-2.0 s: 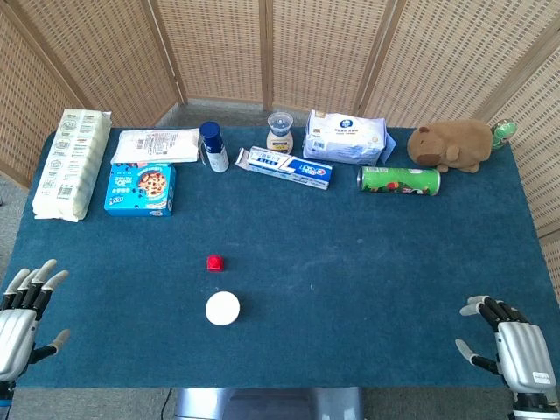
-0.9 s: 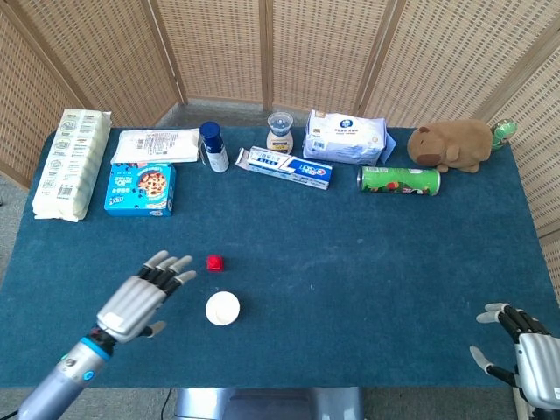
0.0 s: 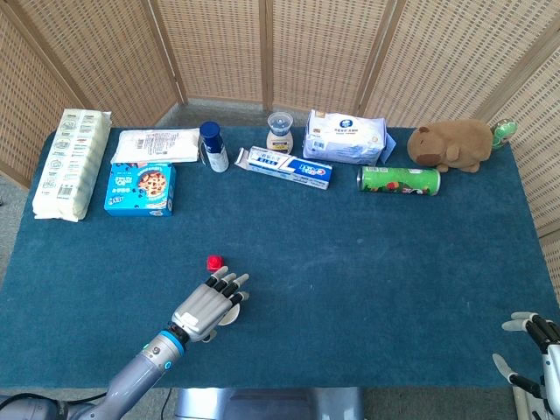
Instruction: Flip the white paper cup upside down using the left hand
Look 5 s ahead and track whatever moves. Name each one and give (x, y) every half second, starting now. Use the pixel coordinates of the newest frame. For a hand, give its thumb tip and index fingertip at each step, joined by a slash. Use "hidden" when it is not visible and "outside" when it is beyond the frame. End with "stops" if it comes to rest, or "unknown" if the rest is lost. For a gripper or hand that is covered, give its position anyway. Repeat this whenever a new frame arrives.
white paper cup: (222, 308) (222, 309) (228, 307) (215, 296) (186, 288) (162, 291) (155, 292) stops
left hand: (214, 333)/(247, 296) (216, 327)/(240, 300) (221, 322)/(238, 299) (210, 308)/(218, 283) (178, 300)/(183, 273) (155, 302)/(159, 272) (148, 308)/(152, 260) (138, 311)/(148, 263) (140, 312)/(158, 275) (155, 311)/(174, 278) (158, 311)/(175, 279)
right hand: (494, 355)/(503, 326) (495, 355)/(504, 326) (494, 355)/(503, 326) (486, 351)/(493, 322) (482, 349)/(489, 321) (478, 347)/(485, 318) (478, 346)/(485, 317) (478, 346)/(485, 317) (481, 347)/(488, 318) (488, 350)/(497, 321) (493, 351)/(502, 323)

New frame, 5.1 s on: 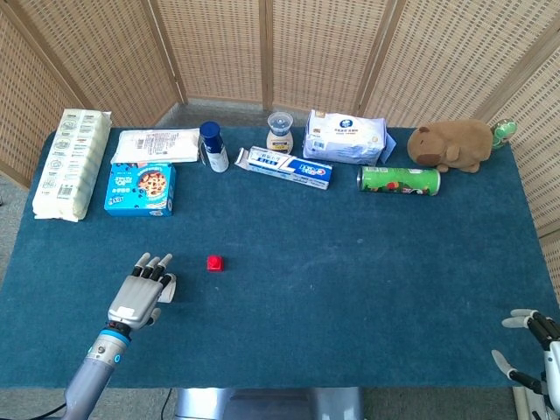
white paper cup: (153, 289) (152, 292) (158, 289) (168, 276) (182, 262) (203, 254) (206, 257) (213, 266) stops
left hand: (158, 311)/(174, 279) (157, 310)/(171, 283) (162, 306)/(173, 279) (170, 289)/(177, 261) (180, 269)/(183, 240) (200, 259)/(200, 232) (203, 262)/(205, 235) (203, 270)/(206, 235) (194, 279)/(193, 224) (140, 303)/(143, 243) (85, 340)/(88, 277)
right hand: (493, 352)/(503, 323) (500, 354)/(509, 325) (497, 353)/(507, 324) (494, 351)/(504, 323) (493, 350)/(503, 322) (495, 350)/(506, 322) (500, 352)/(510, 324) (500, 351)/(510, 323) (498, 350)/(509, 322) (483, 344)/(490, 316) (446, 341)/(448, 312)

